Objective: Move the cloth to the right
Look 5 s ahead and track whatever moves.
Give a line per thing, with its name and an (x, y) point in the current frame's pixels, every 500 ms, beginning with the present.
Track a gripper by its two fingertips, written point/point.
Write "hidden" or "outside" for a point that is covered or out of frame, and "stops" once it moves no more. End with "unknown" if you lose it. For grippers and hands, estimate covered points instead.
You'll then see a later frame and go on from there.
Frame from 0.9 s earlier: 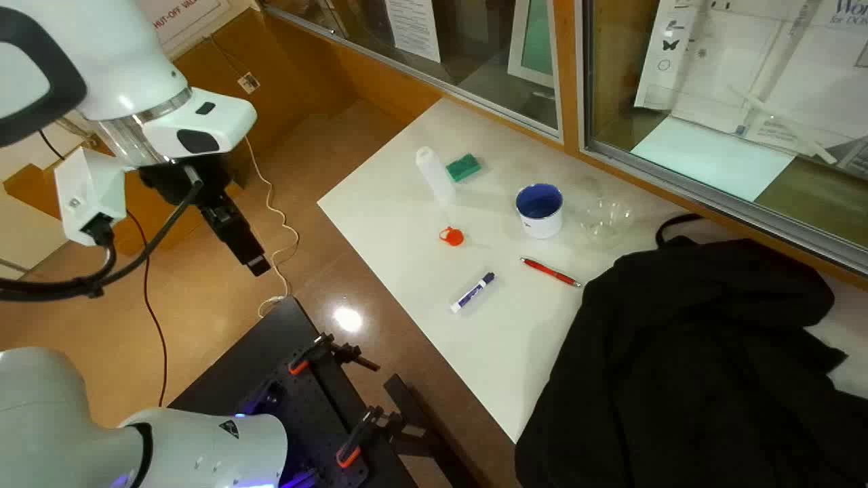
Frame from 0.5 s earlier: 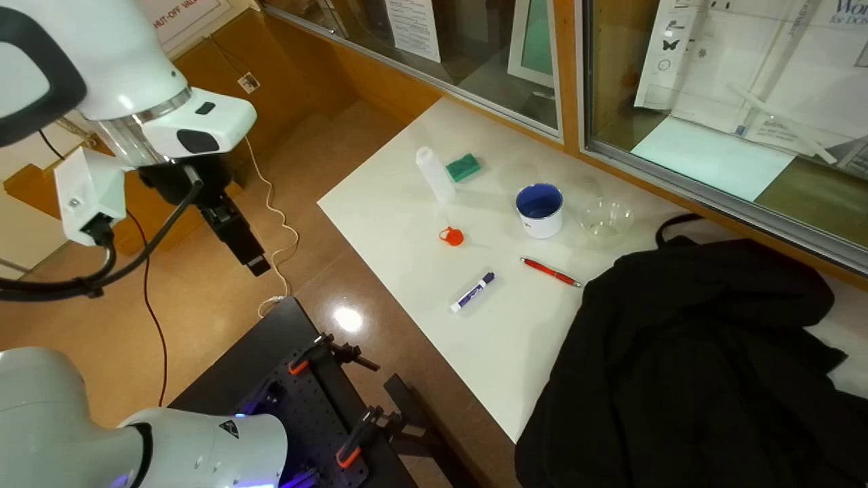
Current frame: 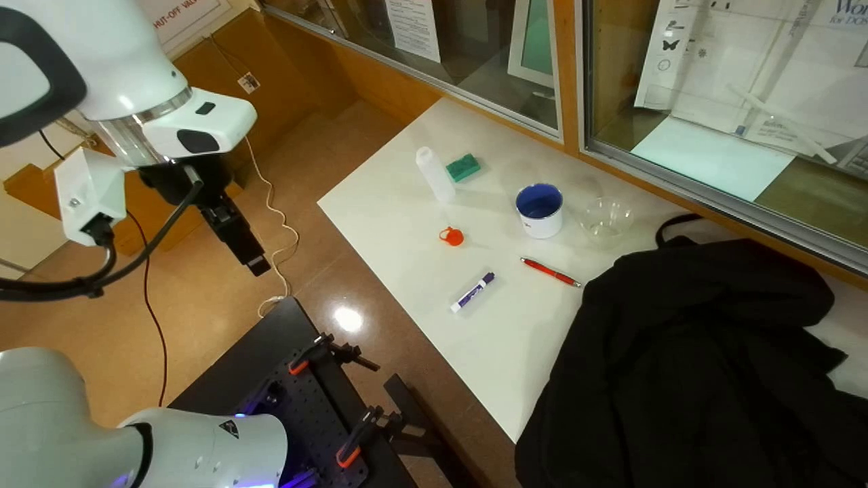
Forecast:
gripper: (266, 267)/(241, 236) (268, 269)/(243, 238) (313, 280)/(286, 251) (403, 292)/(371, 258) (425, 302)/(392, 264) (471, 273)/(441, 233) (563, 281)/(534, 236) (607, 293)/(582, 248) (619, 300)/(598, 258) (627, 307)/(609, 266) (648, 314)/(629, 271)

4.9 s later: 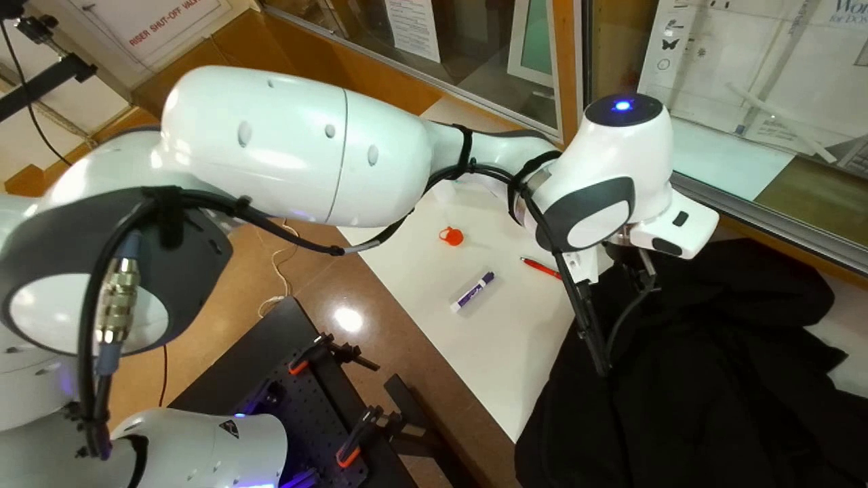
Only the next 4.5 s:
black cloth jacket: (694, 374) (694, 374) (695, 375) (703, 384) (723, 410) (743, 436) (752, 452) (758, 460) stops
gripper: (648, 311)/(629, 267) (648, 321)/(635, 289) (646, 309)/(643, 300) (662, 321)/(661, 317) (724, 389)/(725, 384) (765, 429)/(768, 424) (803, 470)/(808, 465) outside (775, 477)/(802, 449) (739, 411)/(755, 356)

